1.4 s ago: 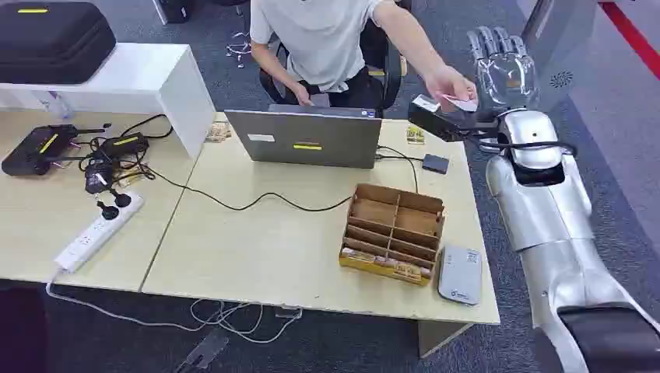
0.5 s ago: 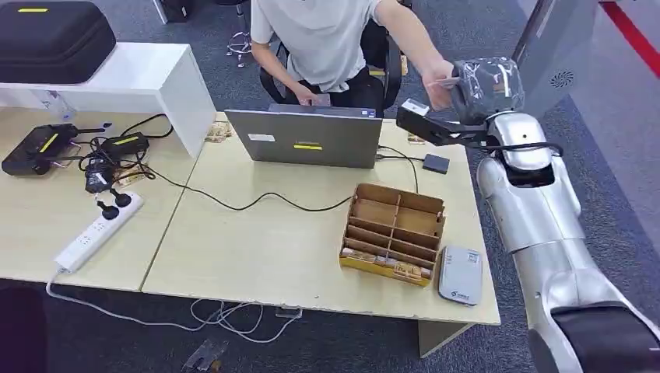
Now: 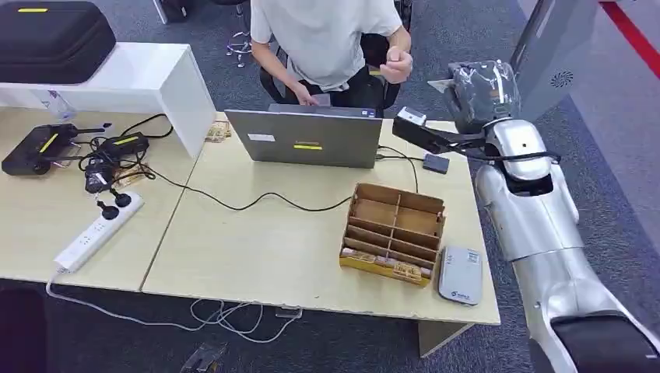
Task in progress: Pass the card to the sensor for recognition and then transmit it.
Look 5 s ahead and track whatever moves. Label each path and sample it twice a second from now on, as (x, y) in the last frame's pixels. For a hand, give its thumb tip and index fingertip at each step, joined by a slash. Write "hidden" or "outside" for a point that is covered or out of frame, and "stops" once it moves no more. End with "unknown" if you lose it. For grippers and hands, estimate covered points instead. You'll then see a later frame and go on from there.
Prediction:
white card: (447, 84) (467, 145) (487, 206) (497, 243) (483, 250) (466, 261) (460, 251) (460, 184) (453, 89) (429, 49) (417, 77)
robot hand: (450, 91)/(452, 77) (468, 152)/(469, 138) (485, 214)/(486, 199) (494, 251)/(494, 237) (480, 258)/(481, 245) (463, 271)/(464, 257) (458, 260)/(459, 247) (463, 190)/(466, 177) (456, 96)/(461, 81) (433, 55)/(438, 35) (434, 74)/(436, 26)
human hand on the right: (382, 67)/(390, 61) (373, 82)/(385, 82) (365, 98)/(381, 104) (360, 107)/(378, 116) (359, 107)/(378, 116) (360, 107)/(378, 116) (361, 107)/(378, 116) (376, 105)/(386, 113) (424, 84)/(420, 101) (427, 46)/(428, 57) (412, 76)/(421, 76)

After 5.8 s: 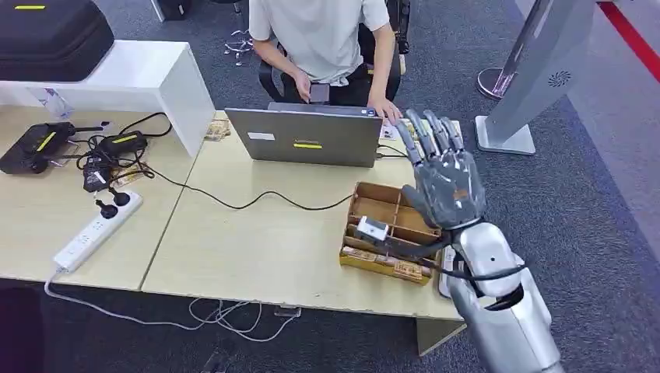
robot hand: (404, 189)/(398, 123) (404, 221)/(395, 160) (403, 256)/(392, 196) (403, 275)/(391, 216) (402, 284)/(392, 225) (402, 291)/(394, 233) (403, 292)/(395, 235) (406, 289)/(399, 231) stops

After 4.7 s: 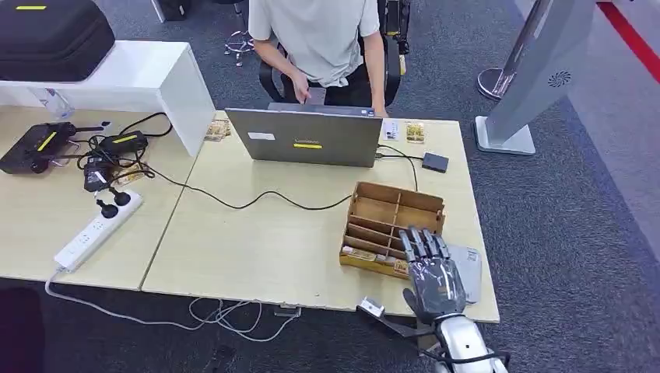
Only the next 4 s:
yellow card: (408, 271) (408, 271) (408, 268) (405, 257) (400, 218) (450, 69) (434, 62) (419, 103) (417, 126)
robot hand: (406, 290)/(401, 232) (406, 291)/(401, 233) (409, 275)/(407, 260) (405, 265)/(405, 249) (394, 227)/(400, 210) (451, 79)/(458, 62) (435, 71)/(440, 52) (468, 72)/(471, 31) (537, 108)/(546, 70)
human hand on the right: (372, 111)/(379, 119) (372, 111)/(379, 119) (372, 111)/(379, 119) (369, 107)/(378, 113) (371, 79)/(378, 86) (440, 62)/(440, 84) (428, 52)/(427, 71) (414, 88)/(421, 103) (407, 119)/(428, 129)

